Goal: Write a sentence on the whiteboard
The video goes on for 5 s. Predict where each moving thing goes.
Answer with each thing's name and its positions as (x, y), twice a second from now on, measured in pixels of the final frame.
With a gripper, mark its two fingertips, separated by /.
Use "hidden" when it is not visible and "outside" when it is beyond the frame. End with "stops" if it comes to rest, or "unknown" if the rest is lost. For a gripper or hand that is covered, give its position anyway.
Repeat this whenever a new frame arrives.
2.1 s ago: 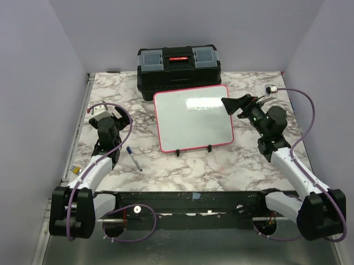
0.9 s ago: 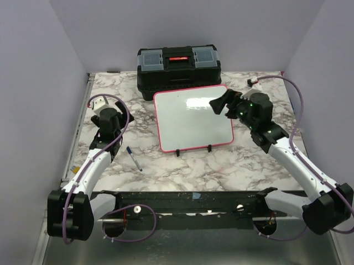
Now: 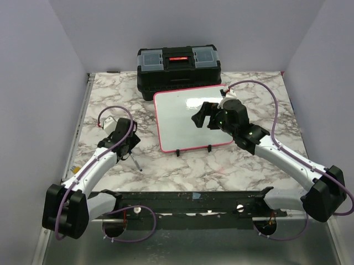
white marker pen: (135, 160) (135, 160) (142, 155) (143, 152) (146, 139) (153, 125) (156, 121) stops
robot's left gripper: (125, 148)/(134, 140) (134, 159)/(140, 154) (139, 162)/(144, 158) (145, 155)/(145, 155) (145, 141)/(145, 140) (155, 128)/(155, 127) (159, 125)/(159, 125) (159, 127)/(159, 127) (158, 127)/(159, 127) (154, 128)/(159, 125) (149, 131)/(159, 126)
robot's right gripper: (193, 117)/(210, 117) (193, 116)/(210, 117) (193, 117)/(210, 117) (194, 120)/(211, 119) (183, 126)/(196, 123) (168, 135)/(178, 130) (162, 135)/(170, 131) (160, 133)/(162, 132) stops

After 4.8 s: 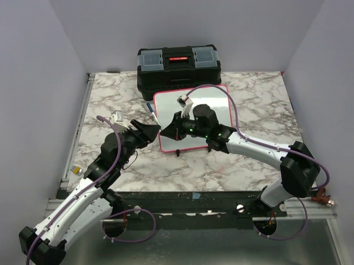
white marker pen: (157, 120) (160, 120) (164, 126) (166, 134) (167, 140) (167, 143) (167, 143) (166, 141) (167, 137) (168, 130) (169, 127)
blue marker cap: (150, 107) (153, 107) (155, 113) (155, 121) (155, 126) hidden hidden hidden hidden hidden hidden
robot's left gripper: (151, 130)/(159, 126) (145, 130)/(159, 126) (135, 125)/(154, 124) (141, 129)/(156, 130) (153, 132)/(162, 133) (155, 131)/(161, 131) (158, 131)/(159, 131) (157, 132)/(158, 132) (157, 127)/(158, 127) (158, 119)/(159, 119) (157, 118)/(158, 118)
robot's right gripper: (161, 133)/(161, 133) (165, 133)/(166, 133) (169, 138)/(170, 138) (173, 145)/(173, 145) (173, 149)/(173, 149) (174, 151)/(174, 151) (174, 153)/(175, 153) (171, 156)/(178, 141) (174, 142)/(185, 133) (177, 130)/(182, 123) (175, 128)/(175, 123)

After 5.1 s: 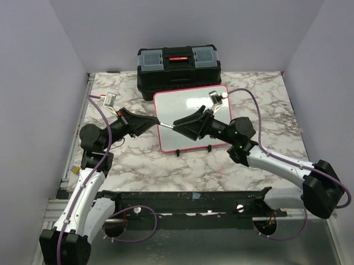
white marker pen: (169, 126) (170, 121) (171, 121) (171, 120) (171, 120) (171, 120) (171, 123) (174, 125) (180, 123) (184, 125) (187, 127)
blue marker cap: hidden (156, 118) (158, 118) (158, 117) (158, 117) (157, 118) (157, 120) (153, 123) (140, 122) (134, 136) hidden
robot's left gripper: (157, 117)/(157, 117) (158, 113)/(158, 113) (160, 114)/(160, 114) (160, 113)/(160, 114) (160, 114)/(160, 114) (160, 114)/(160, 114) (159, 116)/(159, 116) (153, 117)/(154, 117) (139, 120)/(140, 119) (131, 138)/(133, 137) (128, 148)/(129, 146)
robot's right gripper: (174, 127)/(174, 122) (170, 123)/(170, 121) (169, 123)/(169, 121) (168, 122)/(168, 121) (168, 122)/(168, 121) (168, 122)/(168, 121) (168, 122)/(168, 122) (172, 126)/(172, 126) (178, 124)/(178, 123) (181, 126)/(182, 125) (183, 128)/(184, 127)

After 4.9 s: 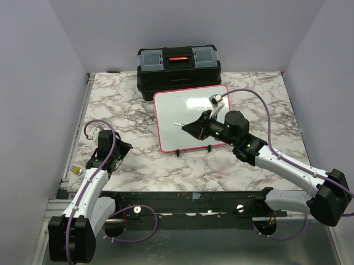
white marker pen: (187, 126) (188, 129) (190, 129) (190, 127) (194, 122) (190, 117) (182, 110) hidden hidden hidden hidden
robot's left gripper: (128, 147)/(129, 145) (126, 155)/(130, 149) (119, 153)/(130, 139) (126, 117)/(140, 110) (149, 96)/(156, 94) (156, 100)/(159, 99) (159, 98)/(161, 97) (161, 99)/(162, 99) stops
robot's right gripper: (183, 127)/(184, 127) (184, 129)/(185, 129) (185, 129)/(186, 129) (186, 127)/(187, 127) (191, 123)/(192, 123) (187, 119)/(188, 119) (179, 108)/(181, 107) (176, 109)/(177, 109) (172, 108)/(173, 108) (171, 106)/(173, 106) (171, 109)/(173, 109)

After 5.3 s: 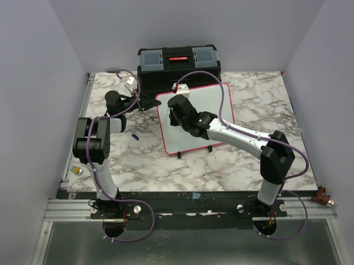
robot's right gripper: (172, 115)/(173, 115) (172, 119)/(173, 119) (176, 119)/(177, 118) (180, 114)/(181, 114) (178, 110)/(180, 110) (178, 110)/(180, 110) (175, 112)/(177, 112) (178, 118)/(180, 118) (181, 115)/(182, 115) (178, 110)/(180, 110) (177, 110)/(178, 110)

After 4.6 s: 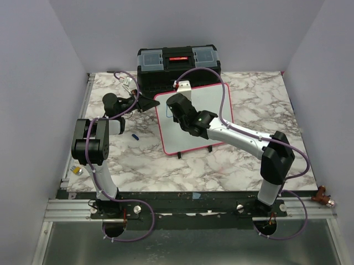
white marker pen: hidden hidden (186, 107) (189, 108) (188, 108) (187, 109) (187, 109) (188, 112) (191, 117) (191, 118) (191, 115)
robot's right gripper: (178, 110)/(179, 110) (176, 111)/(178, 110) (179, 107)/(180, 107) (186, 107)/(187, 107) (184, 107)/(186, 107) (183, 107)/(184, 107) (183, 107)/(185, 107) (184, 109)/(185, 109) (187, 115)/(189, 115) (188, 115)/(189, 115) (188, 112)/(189, 112)

